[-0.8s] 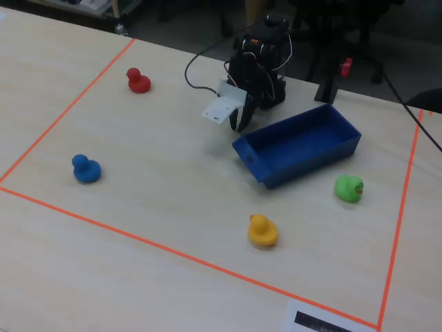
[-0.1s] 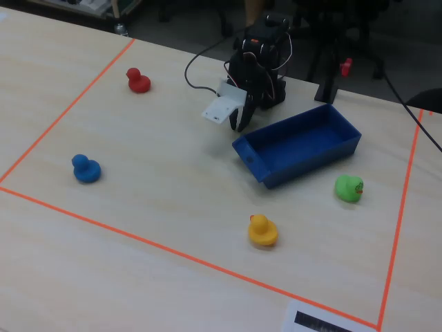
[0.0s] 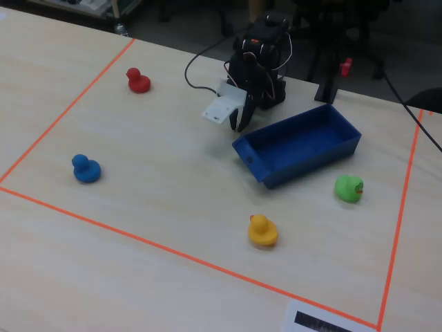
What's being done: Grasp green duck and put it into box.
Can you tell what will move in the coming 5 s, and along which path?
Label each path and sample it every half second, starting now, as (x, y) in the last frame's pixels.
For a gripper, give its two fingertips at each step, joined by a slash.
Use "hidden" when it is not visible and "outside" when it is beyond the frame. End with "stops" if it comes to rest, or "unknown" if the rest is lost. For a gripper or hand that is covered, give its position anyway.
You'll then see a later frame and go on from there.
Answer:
gripper: (236, 132)/(237, 132) (236, 132)/(237, 132) (236, 132)/(236, 132) (233, 113)/(236, 115) (289, 111)/(319, 115) (323, 150)/(358, 156) (341, 171)/(377, 177) (349, 177)/(384, 182) (346, 182)/(381, 188) (344, 184)/(379, 189) (341, 185)/(375, 191)

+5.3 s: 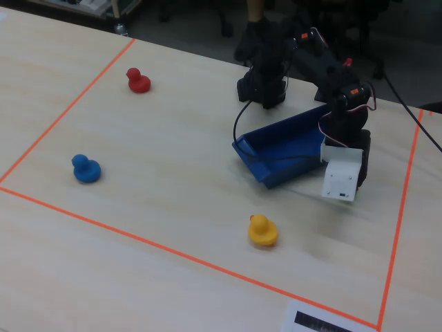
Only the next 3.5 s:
green rubber duck: (346, 188) (327, 163) (304, 150) (284, 142) (281, 153) stops
gripper: (342, 188)/(353, 190) (330, 168)/(336, 169) (298, 123)/(303, 123) (285, 138)/(295, 141) (239, 109)/(247, 110) (222, 100)/(222, 100) (225, 133)/(225, 133) (239, 133)/(239, 133)

